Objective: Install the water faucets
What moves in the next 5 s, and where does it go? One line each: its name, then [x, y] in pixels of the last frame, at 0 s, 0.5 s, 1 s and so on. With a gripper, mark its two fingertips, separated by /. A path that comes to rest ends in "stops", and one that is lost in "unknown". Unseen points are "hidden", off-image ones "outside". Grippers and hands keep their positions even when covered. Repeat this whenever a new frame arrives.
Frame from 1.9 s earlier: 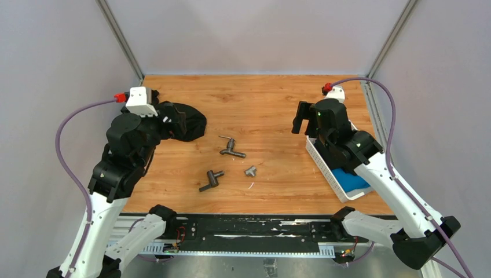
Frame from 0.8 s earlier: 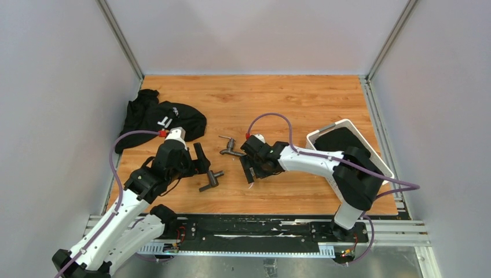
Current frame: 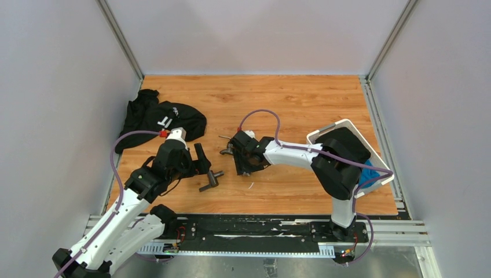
metal faucet with thin lever: [232, 149] [232, 149] [232, 149] [232, 148] [261, 136] [263, 137] [249, 143] [256, 143] [261, 149] [266, 155] [270, 161]
robot's left gripper: [188, 167]/[209, 163] [183, 166]/[206, 161] [173, 159]/[197, 155] [176, 160]/[199, 156] [188, 160]/[211, 157] [213, 158]/[231, 154] [229, 148]/[243, 143] [231, 159]/[244, 154] [222, 167]/[239, 159] [204, 162]/[222, 151] [202, 163]/[219, 152]
robot's right gripper: [240, 173]/[253, 170] [236, 166]/[254, 161] [234, 162]/[246, 150] [241, 157]/[242, 156] [266, 149]/[268, 148] [263, 152]/[265, 151] [249, 159]/[251, 158] [255, 158]/[257, 158] [267, 169]/[280, 170] [244, 169]/[255, 165] [246, 175]/[254, 172]

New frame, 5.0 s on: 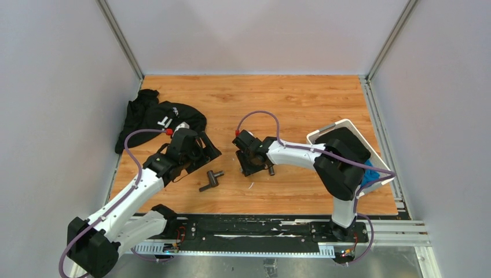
robot's left gripper: [202, 163]/[219, 152] [203, 164]/[221, 152] [222, 167]/[236, 160] [230, 163]/[240, 157] [233, 162]/[239, 159] [236, 159]/[236, 159] [233, 158]/[236, 156] [213, 165]/[229, 157] [209, 166]/[226, 158] [210, 166]/[226, 158] [223, 168]/[236, 161]
robot's right gripper: [246, 174]/[253, 172] [247, 172]/[250, 170] [245, 168]/[248, 167] [241, 166]/[243, 165] [240, 167]/[242, 166] [241, 170]/[245, 168] [243, 162]/[249, 160] [244, 167]/[256, 164] [242, 169]/[257, 165] [244, 170]/[253, 168] [243, 172]/[250, 167]

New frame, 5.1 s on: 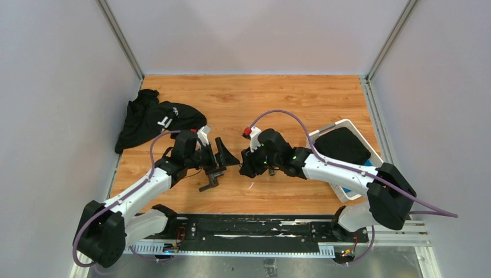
small silver tee fitting: hidden hidden hidden [242, 160] [242, 159] [242, 159] [243, 158] [245, 157] [247, 149] [244, 145] [240, 144]
robot's left gripper: [226, 168]/[239, 162] [238, 171]/[246, 167] [243, 169]/[245, 168] [242, 158]/[244, 158] [243, 156]/[244, 156] [243, 156]/[245, 156] [244, 155]/[245, 155] [240, 152]/[247, 151] [228, 151]/[236, 150] [232, 150]/[241, 148] [238, 148]/[243, 146]
robot's right gripper: [241, 172]/[248, 166] [239, 174]/[244, 167] [237, 175]/[246, 165] [247, 158]/[254, 157] [245, 149]/[244, 150] [246, 150]/[245, 151] [246, 151]/[245, 152] [249, 149]/[249, 150] [252, 144]/[253, 146] [248, 141]/[249, 143] [245, 141]/[246, 143]

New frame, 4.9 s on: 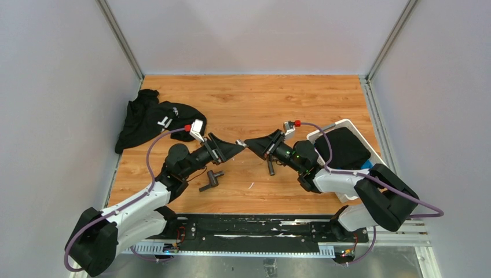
small silver tee fitting: [241, 144] [239, 144] [238, 144] [237, 145] [243, 154] [246, 162] [246, 165] [246, 164] [247, 159] [249, 148] [248, 143]
robot's left gripper: [238, 148]/[243, 146] [238, 146]/[241, 144] [238, 145]/[240, 143] [236, 146]/[238, 144] [241, 155]/[243, 157] [244, 163]/[245, 166] [245, 165]/[245, 168] [244, 167]/[244, 170] [242, 149]/[248, 157] [234, 148]/[242, 149] [240, 144]/[246, 146]
robot's right gripper: [245, 141]/[246, 143] [243, 141]/[243, 144] [242, 141]/[242, 143] [244, 143]/[244, 148] [259, 149]/[266, 148] [255, 170]/[256, 164] [248, 171]/[248, 168] [246, 172]/[246, 170] [248, 165]/[248, 163] [253, 150]/[253, 149] [249, 147]/[249, 147]

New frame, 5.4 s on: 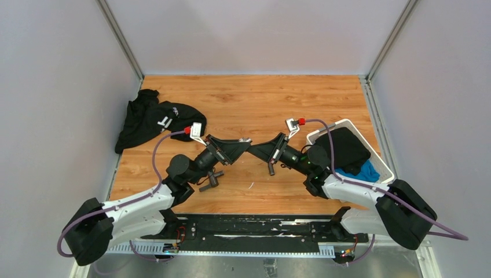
small silver tee fitting: [246, 142] [246, 141] [246, 140] [245, 140] [245, 140] [245, 141] [244, 141] [236, 144] [225, 155] [227, 155] [228, 152]
robot's left gripper: [245, 141]/[249, 142] [244, 137]/[246, 139] [245, 139]/[247, 139] [246, 139]/[248, 139] [245, 138]/[247, 138] [244, 137]/[245, 137] [245, 138]/[246, 138] [235, 139]/[236, 140] [223, 154]/[227, 153] [223, 148]/[226, 147] [228, 146]/[230, 145]
robot's right gripper: [246, 147]/[247, 147] [246, 145]/[246, 145] [245, 145]/[245, 145] [244, 145]/[245, 145] [244, 145]/[244, 146] [244, 146]/[244, 146] [244, 146]/[244, 146] [250, 149]/[253, 151] [272, 161]/[284, 161] [250, 160]/[256, 157] [227, 164]/[234, 156]

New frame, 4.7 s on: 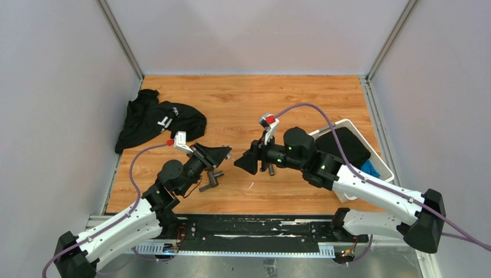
robot's right gripper: [235, 162]/[243, 154] [227, 164]/[236, 155] [227, 157]/[232, 153] [227, 156]/[232, 151] [230, 158]/[235, 153] [230, 157]/[235, 153] [230, 157]/[235, 153] [243, 154]/[257, 142] [263, 162]/[274, 161] [233, 160]/[243, 153] [226, 157]/[233, 152]

